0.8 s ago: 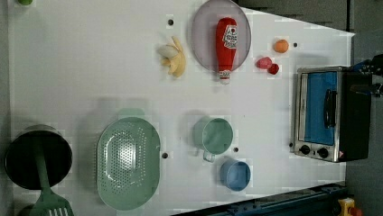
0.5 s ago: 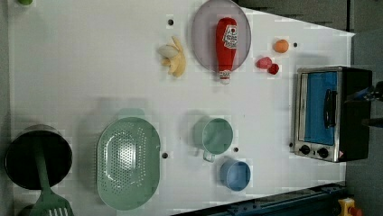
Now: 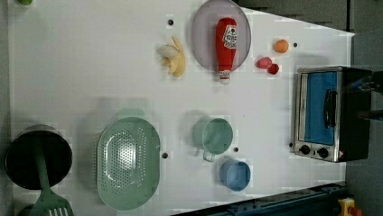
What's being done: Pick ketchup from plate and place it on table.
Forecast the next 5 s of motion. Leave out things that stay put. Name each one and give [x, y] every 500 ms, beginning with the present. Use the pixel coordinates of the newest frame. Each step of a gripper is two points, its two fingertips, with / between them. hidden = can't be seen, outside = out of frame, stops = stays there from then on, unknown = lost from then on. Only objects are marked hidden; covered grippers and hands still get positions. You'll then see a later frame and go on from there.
red plush ketchup bottle: [226, 48] [226, 48] [226, 48] [226, 48] [225, 46] [222, 43] [226, 36] [239, 37] [285, 37] [305, 64] [281, 100]
black two-finger gripper: [342, 91]/[358, 115] [292, 82]/[311, 98] [253, 71]/[274, 81] [234, 61]/[253, 69] [221, 56]/[239, 61] [211, 52]/[229, 55] [215, 44]/[232, 48] [228, 44]/[246, 47] [273, 43]/[292, 49] [292, 69]/[312, 74] [269, 104]/[288, 107]

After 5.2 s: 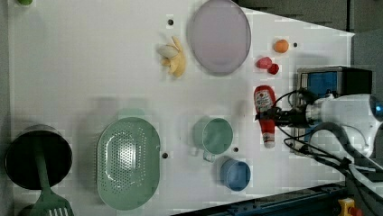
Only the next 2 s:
red plush ketchup bottle: [266, 114] [253, 117] stops
black two-finger gripper: [256, 117]/[273, 120] [243, 119]/[261, 123] [259, 106]/[277, 118] [314, 79]/[331, 101] [360, 73]/[376, 100]

